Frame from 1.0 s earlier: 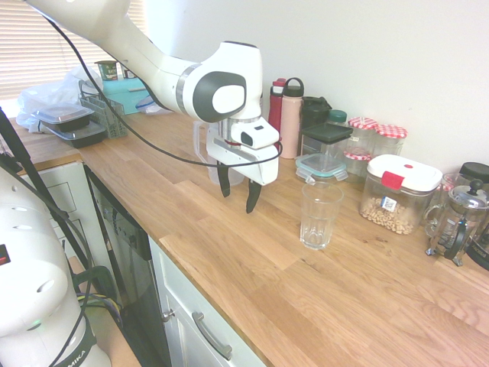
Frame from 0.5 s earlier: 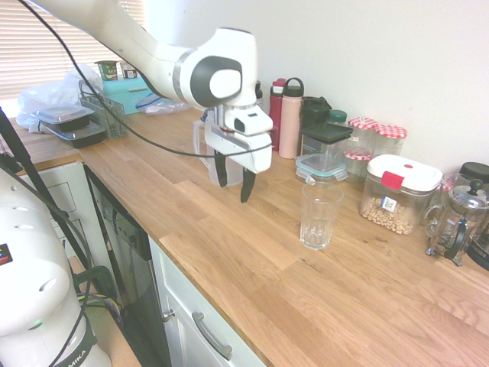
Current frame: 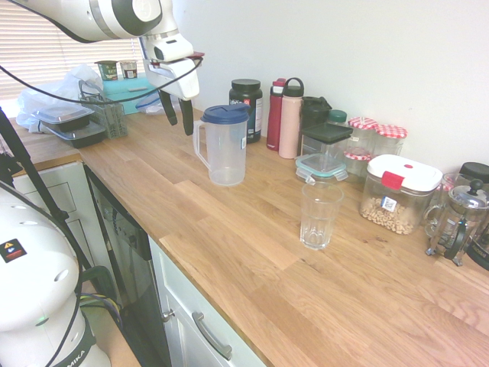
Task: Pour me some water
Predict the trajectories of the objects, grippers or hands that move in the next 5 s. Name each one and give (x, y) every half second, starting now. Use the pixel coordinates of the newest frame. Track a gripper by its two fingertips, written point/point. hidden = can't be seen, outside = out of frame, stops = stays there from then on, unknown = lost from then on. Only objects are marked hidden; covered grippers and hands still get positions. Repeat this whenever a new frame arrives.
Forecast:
clear pitcher with blue lid: (225, 144) (225, 144) (225, 144) (223, 144) (222, 143) (209, 131) (205, 112) (232, 156) (263, 187) (301, 199) (339, 212)
gripper: (192, 132)/(177, 123) (201, 135)/(187, 128) (207, 142)/(196, 135) (205, 141)/(198, 137) (201, 141)/(199, 140) (191, 123)/(190, 122) (184, 99)/(181, 99) (217, 134)/(212, 133) (269, 186)/(263, 186) (333, 210)/(327, 210) (363, 177)/(357, 178)

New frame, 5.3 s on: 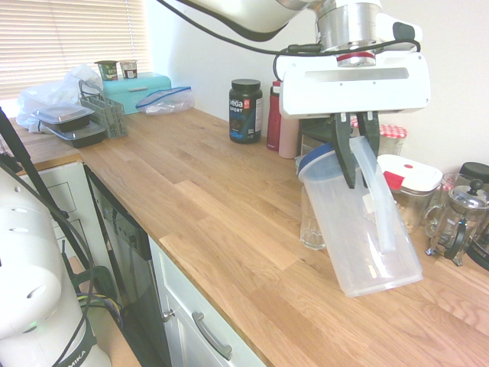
clear pitcher with blue lid: (359, 219) (361, 218) (362, 217) (362, 205) (360, 187) (289, 152) (228, 122) (223, 121) (222, 130) (221, 134) (219, 138)
gripper: (364, 177)/(358, 178) (370, 181)/(364, 181) (366, 179)/(361, 180) (365, 177)/(359, 178) (359, 160)/(352, 160) (275, 152)/(269, 151) (204, 111)/(201, 110) (203, 111)/(201, 110) (202, 121)/(201, 120) (200, 129)/(198, 127) (200, 130)/(198, 129)

